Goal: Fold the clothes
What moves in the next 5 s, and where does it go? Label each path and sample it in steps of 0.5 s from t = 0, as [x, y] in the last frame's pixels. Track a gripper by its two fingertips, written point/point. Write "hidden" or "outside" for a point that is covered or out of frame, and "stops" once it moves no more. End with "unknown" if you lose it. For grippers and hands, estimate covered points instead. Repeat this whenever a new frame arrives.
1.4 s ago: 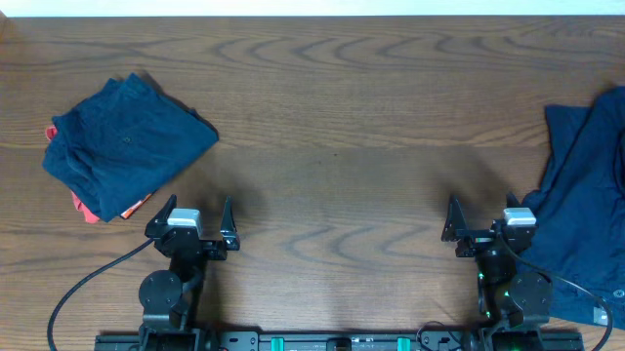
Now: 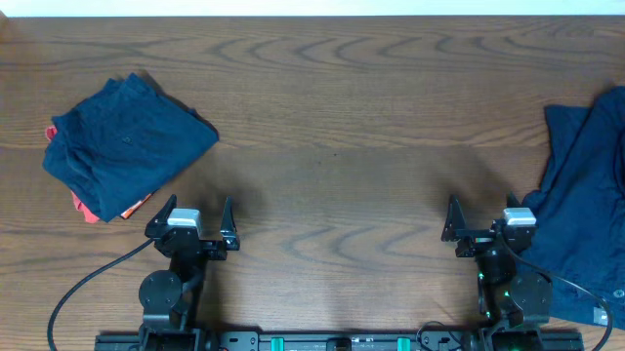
navy blue shorts: [586, 213] [586, 213] [586, 213] [586, 213] [586, 213] [586, 213] [585, 211] [583, 200] [580, 190] [534, 173] [477, 159]
grey shorts: hidden hidden hidden hidden hidden hidden hidden hidden [542, 222] [539, 214] [571, 214]
robot's right gripper: [453, 196]/[505, 195] [453, 196]/[505, 194] [452, 196]/[504, 196] [472, 197]/[525, 208] [485, 220]/[535, 239] [512, 252]/[523, 258] [502, 247]/[527, 261] [510, 257]/[510, 257] [540, 153]/[540, 153] [464, 117]/[464, 117] [356, 115]/[357, 114]

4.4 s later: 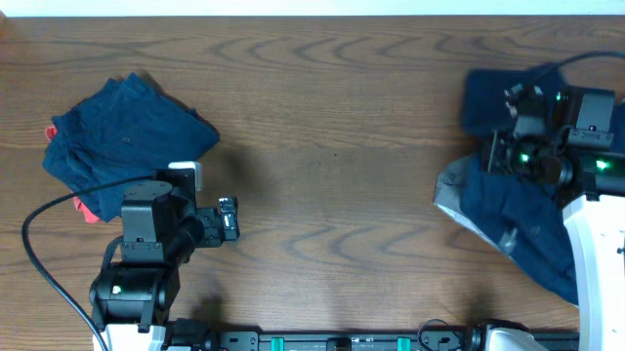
navy blue shorts: [545, 175] [488, 162] [455, 151] [449, 149] [449, 149] [440, 142] [408, 132] [372, 122] [356, 117] [349, 112] [340, 118]
grey shorts: [532, 214] [565, 214] [567, 214] [566, 214] [566, 214] [553, 214] [519, 208] [481, 200] [472, 195] [470, 192] [481, 192]
robot's left gripper: [187, 200]/[237, 200] [187, 198]/[237, 198] [190, 194]/[239, 193] [238, 182]/[277, 173] [305, 190]/[339, 185] [326, 178]/[327, 178] [231, 97]/[259, 81] [286, 205]/[323, 190] [329, 222]/[330, 222] [285, 177]/[286, 176] [274, 200]/[274, 200]
robot's right gripper: [476, 142]/[476, 142] [378, 112]/[378, 112] [383, 148]/[429, 148] [488, 173]/[536, 197] [496, 178]/[544, 204] [498, 180]/[546, 207] [506, 182]/[555, 210] [498, 183]/[547, 208] [463, 194]/[507, 212] [389, 211]/[411, 210] [467, 210]/[495, 221]

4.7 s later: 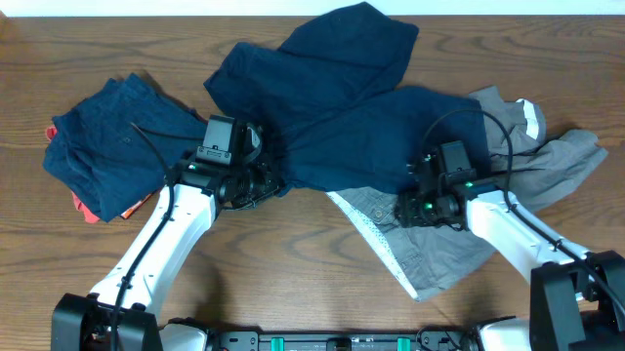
navy blue shorts: [346, 109] [334, 126] [327, 136] stops
grey shorts: [469, 190] [491, 193] [503, 195] [508, 196] [531, 213] [545, 232] [547, 234] [548, 239] [551, 246] [556, 249] [561, 247]
robot's left gripper: [283, 184]/[284, 184] [264, 214]/[265, 214] [249, 223]/[250, 222] [249, 218]/[250, 217] [248, 219]/[250, 218] [241, 211]/[247, 209] [240, 210]/[246, 208] [240, 210]/[246, 208] [240, 211]/[246, 209] [237, 212]/[249, 208] [236, 218]/[247, 214]
robot's right gripper: [401, 213]/[424, 213] [528, 230]/[555, 254] [536, 165]/[550, 179] [451, 136]/[465, 140] [533, 180]/[545, 190] [623, 189]/outside [505, 170]/[524, 182] [484, 226]/[502, 239] [549, 249]/[566, 271] [471, 203]/[501, 217] [434, 243]/[465, 260]

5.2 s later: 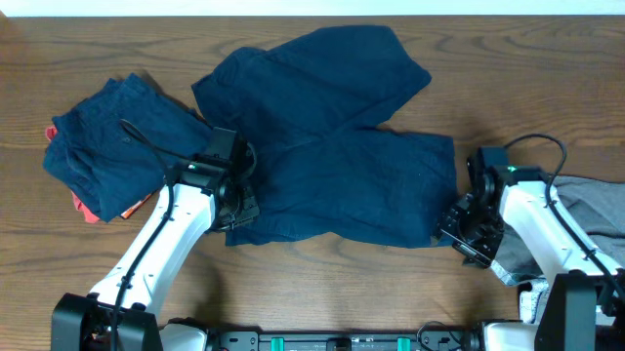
navy blue shorts: [324, 140] [324, 140] [324, 140] [324, 140] [325, 144] [335, 160] [353, 158] [347, 153] stops
robot's left gripper: [237, 218]/[247, 215] [240, 233]/[251, 227] [241, 247]/[250, 237] [244, 240]/[246, 238] [237, 243]/[238, 242] [246, 241]/[247, 241] [239, 190]/[239, 190] [233, 148]/[233, 147] [211, 159]/[228, 142] [225, 187]/[246, 169] [238, 184]/[252, 173]
robot's right gripper: [434, 245]/[462, 263] [429, 223]/[447, 244] [432, 226]/[442, 239] [437, 234]/[437, 234] [442, 242]/[442, 242] [497, 199]/[497, 199] [490, 111]/[490, 111] [443, 97]/[443, 97] [413, 102]/[440, 105] [426, 145]/[446, 147] [434, 159]/[457, 162]

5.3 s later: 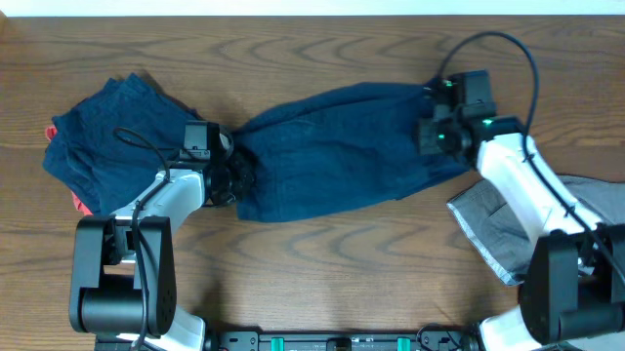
navy blue shorts: [345, 150] [322, 164] [298, 174] [305, 177] [323, 172] [326, 173] [325, 174] [328, 176] [335, 177] [342, 178] [342, 178]
robot's left gripper: [253, 183]/[254, 182] [242, 181]/[242, 180] [237, 153]/[237, 152] [237, 161]/[238, 160] [294, 146]/[295, 146] [337, 144]/[345, 141] [302, 97]/[313, 91] [276, 126]/[288, 121] [279, 190]/[287, 186] [288, 190]/[318, 174] [271, 174]/[306, 161]
robot's right gripper: [411, 136]/[431, 134] [343, 192]/[353, 188] [283, 218]/[299, 206] [371, 161]/[395, 154] [377, 195]/[397, 190] [366, 203]/[386, 198] [392, 149]/[420, 148] [324, 194]/[348, 187] [370, 210]/[399, 207] [389, 165]/[422, 161] [389, 168]/[423, 164]

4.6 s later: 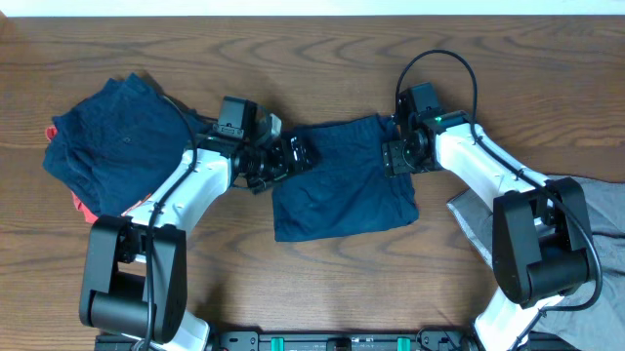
navy blue shorts: [344, 178] [341, 178] [338, 177] [171, 123] [127, 135] [121, 141] [112, 142] stops
robot's left gripper: [285, 178]/[317, 164] [277, 167]/[311, 155] [316, 162]/[317, 162] [130, 87]/[131, 85] [56, 153]/[78, 122] [7, 180]/[34, 131] [180, 137]/[222, 121] [197, 226]/[244, 213] [175, 216]/[227, 210] [168, 226]/[222, 223] [168, 226]/[222, 223]
robot's right gripper: [389, 166]/[422, 162] [389, 169]/[423, 164] [391, 173]/[425, 168] [411, 146]/[452, 144] [411, 149]/[453, 147] [409, 149]/[456, 147] [393, 144]/[436, 144] [450, 183]/[496, 199] [473, 180]/[526, 190] [474, 232]/[529, 242] [471, 242]/[524, 253]

